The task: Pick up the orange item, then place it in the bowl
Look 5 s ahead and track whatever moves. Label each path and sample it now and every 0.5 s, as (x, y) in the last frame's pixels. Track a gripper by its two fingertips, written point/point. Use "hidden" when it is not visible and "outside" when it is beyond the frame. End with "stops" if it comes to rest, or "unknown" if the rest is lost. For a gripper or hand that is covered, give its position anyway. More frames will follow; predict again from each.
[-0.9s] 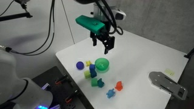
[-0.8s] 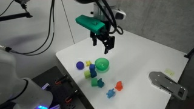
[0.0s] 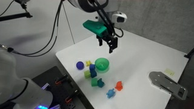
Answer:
orange toy: (119, 86) (119, 86) (119, 86) (119, 86) (119, 86) (119, 86) (119, 86) (119, 87) (120, 82) (117, 69) (108, 63)
gripper: (110, 53)/(101, 46) (117, 63)/(109, 55) (121, 72)/(114, 65) (121, 74)/(114, 67) (122, 78)/(115, 69) (121, 84)/(115, 75) (123, 87)/(116, 79) (122, 89)/(117, 82) (121, 83)/(119, 80) (119, 68)/(117, 66) (107, 60)/(106, 59)

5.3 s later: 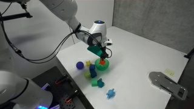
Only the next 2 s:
gripper: (103, 60)/(101, 59) (103, 62)/(99, 60) (104, 60)/(97, 55) (103, 56)/(95, 50) (104, 47)/(95, 41)

